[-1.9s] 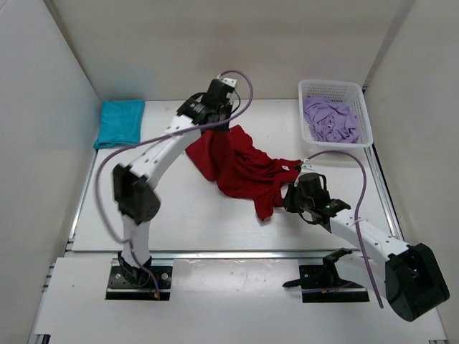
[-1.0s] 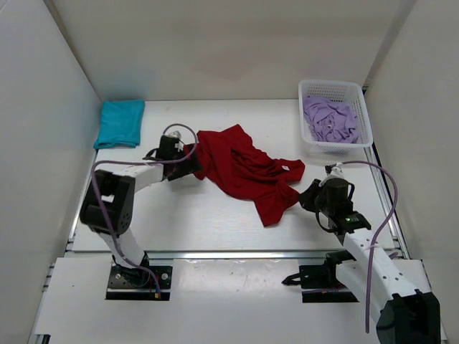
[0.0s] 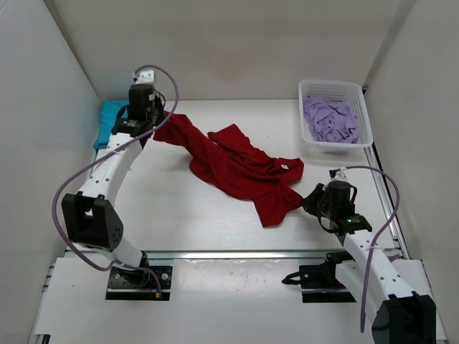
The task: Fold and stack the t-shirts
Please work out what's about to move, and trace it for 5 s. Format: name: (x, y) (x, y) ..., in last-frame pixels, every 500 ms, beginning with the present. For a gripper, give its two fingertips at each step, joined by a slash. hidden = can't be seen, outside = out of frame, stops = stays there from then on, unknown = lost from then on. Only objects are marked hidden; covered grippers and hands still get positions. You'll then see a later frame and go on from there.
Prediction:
red t-shirt: (235, 166) (234, 164) (204, 153) (207, 159) (211, 165) (214, 171) (214, 171) (214, 171) (215, 173) (217, 175) (220, 177)
robot's left gripper: (161, 113)/(161, 113) (167, 89)/(167, 89) (155, 48)/(155, 48) (163, 121)/(182, 116) (159, 161)/(165, 158) (148, 185)/(155, 177) (152, 183)/(157, 177) (154, 185)/(159, 179) (155, 170)/(155, 170) (157, 174)/(157, 174) (169, 183)/(169, 183)
robot's right gripper: (302, 201)/(303, 202) (302, 197)/(304, 198) (302, 194)/(304, 195) (302, 194)/(304, 195) (297, 194)/(299, 194) (292, 195)/(294, 196) (291, 196)/(293, 196) (291, 195)/(292, 196) (294, 196)/(296, 196) (297, 205)/(308, 211) (303, 209)/(313, 214)

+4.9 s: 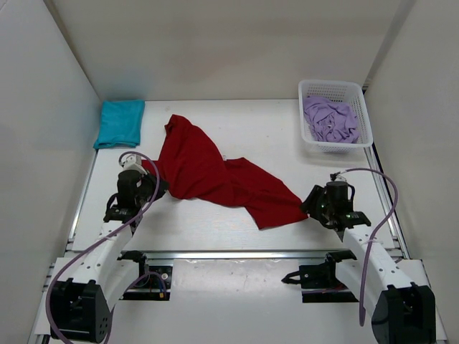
red t-shirt: (220, 177) (220, 177) (220, 177) (220, 175) (224, 165) (252, 165) (228, 104) (208, 81) (216, 126) (215, 154) (214, 159)
robot's left gripper: (167, 183)/(167, 183) (169, 183)/(169, 183) (165, 182)/(165, 182) (165, 177)/(165, 177) (152, 118)/(152, 118) (150, 113)/(150, 113) (125, 44)/(125, 44) (105, 56)/(105, 56) (139, 179)/(139, 179) (140, 189)/(140, 189) (136, 181)/(136, 181)
robot's right gripper: (301, 207)/(311, 211) (304, 212)/(308, 215) (304, 213)/(305, 214) (302, 201)/(304, 202) (337, 131)/(340, 131) (291, 89)/(293, 89) (329, 28)/(331, 29) (332, 81)/(334, 82) (303, 192)/(305, 193) (297, 202)/(298, 203) (290, 149)/(292, 150)

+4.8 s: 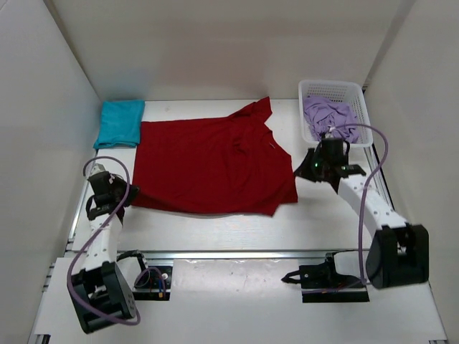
red t-shirt: (215, 163) (213, 153) (213, 153) (213, 153) (213, 153) (220, 155) (226, 158) (226, 169) stops
robot's left gripper: (138, 187)/(138, 187) (134, 164)/(134, 164) (131, 170)/(133, 165) (140, 198)/(142, 193) (142, 200)/(144, 195) (141, 199)/(144, 192) (145, 195)/(145, 195) (139, 207)/(139, 207) (151, 191)/(157, 186) (193, 195)/(198, 193) (190, 206)/(196, 205)
robot's right gripper: (295, 173)/(296, 173) (287, 134)/(289, 134) (282, 130)/(287, 132) (293, 168)/(297, 170) (290, 173)/(297, 177) (297, 182)/(298, 183) (304, 204)/(306, 205) (307, 213)/(309, 215) (293, 187)/(296, 189) (274, 197)/(283, 201) (274, 196)/(275, 197)

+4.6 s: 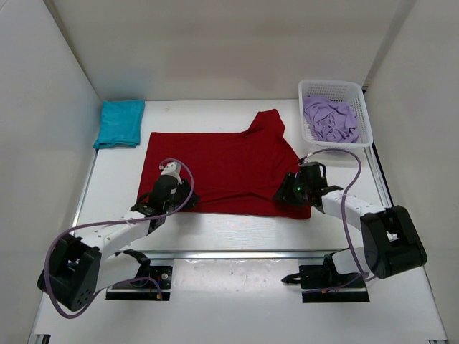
red t-shirt: (226, 171) (226, 171) (226, 171) (226, 173) (227, 181) stops
robot's left gripper: (194, 198)/(199, 197) (191, 205)/(196, 204) (192, 203)/(197, 202) (205, 203)/(209, 203) (197, 212)/(203, 211) (167, 133)/(170, 131) (155, 135)/(160, 132) (144, 141)/(151, 138) (151, 134)/(155, 133) (151, 137)/(154, 136) (152, 138)/(153, 138)
robot's right gripper: (273, 197)/(281, 200) (272, 190)/(274, 191) (249, 165)/(255, 166) (268, 201)/(269, 202) (270, 206)/(275, 207) (258, 170)/(260, 171) (259, 177)/(260, 177) (256, 176)/(258, 176) (254, 177)/(256, 177) (258, 163)/(260, 163) (274, 137)/(280, 139)

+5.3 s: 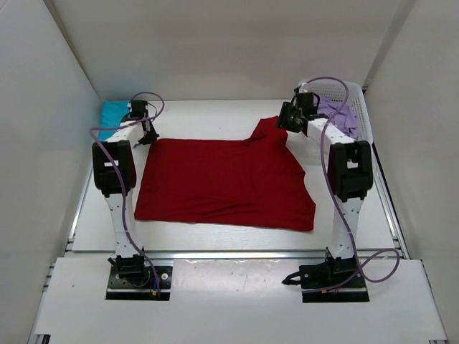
robot's left gripper: (152, 142)/(153, 141) (150, 135)/(151, 134) (148, 132)/(151, 131) (146, 138)/(153, 136) (149, 141)/(155, 140) (149, 135)/(156, 133) (152, 138)/(155, 137) (156, 140)/(156, 140) (156, 140)/(156, 140) (152, 137)/(152, 137) (152, 143)/(152, 143)
robot's right gripper: (275, 126)/(283, 128) (272, 112)/(282, 114) (275, 121)/(282, 123) (274, 119)/(282, 122) (275, 120)/(276, 121) (274, 120)/(275, 121) (273, 119)/(275, 120) (274, 117)/(276, 118) (275, 128)/(276, 129) (276, 117)/(278, 117) (282, 151)/(284, 151)

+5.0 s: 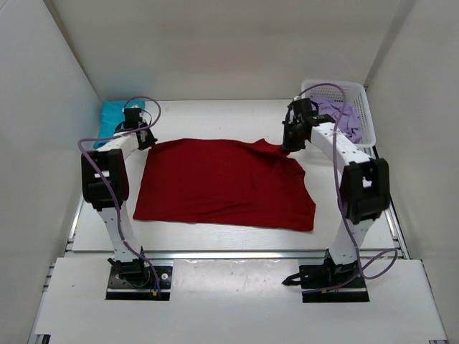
red t-shirt: (225, 184) (225, 190) (225, 195) (226, 197) stops
robot's left gripper: (152, 144)/(152, 144) (143, 142)/(143, 142) (141, 155)/(141, 155) (138, 165)/(138, 165) (127, 168)/(135, 162) (183, 162)/(188, 160) (207, 187)/(211, 187) (209, 188)/(213, 188) (213, 187)/(217, 187) (216, 184)/(220, 184) (250, 208)/(255, 209)
robot's right gripper: (282, 151)/(284, 151) (293, 172)/(294, 173) (298, 190)/(299, 191) (304, 205)/(306, 206) (301, 197)/(309, 201) (272, 186)/(276, 186) (263, 185)/(271, 184) (263, 190)/(265, 190) (254, 217)/(260, 216) (278, 199)/(280, 199) (280, 210)/(284, 211)

